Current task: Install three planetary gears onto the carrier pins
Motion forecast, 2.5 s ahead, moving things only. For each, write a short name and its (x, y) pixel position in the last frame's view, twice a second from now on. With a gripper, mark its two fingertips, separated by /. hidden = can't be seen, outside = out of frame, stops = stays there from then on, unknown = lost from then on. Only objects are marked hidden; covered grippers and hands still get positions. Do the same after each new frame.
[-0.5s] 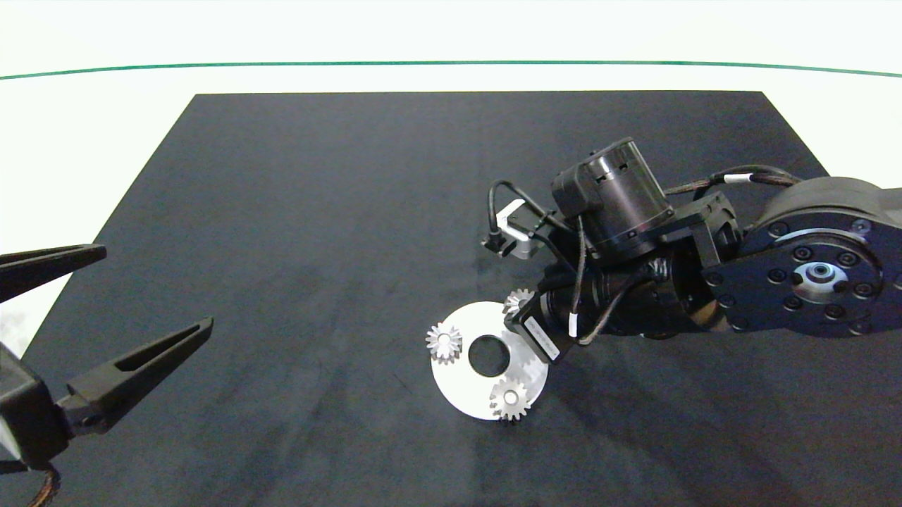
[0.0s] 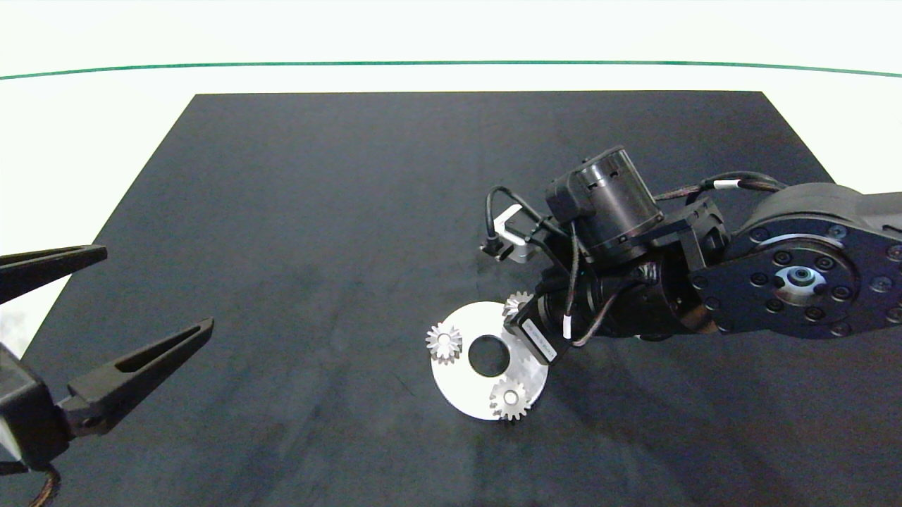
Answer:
robot's right gripper: (519, 308)/(519, 308) (518, 309)/(518, 309) (517, 312)/(517, 312) (493, 340)/(544, 287) (506, 320)/(560, 269) (651, 268)/(726, 223)

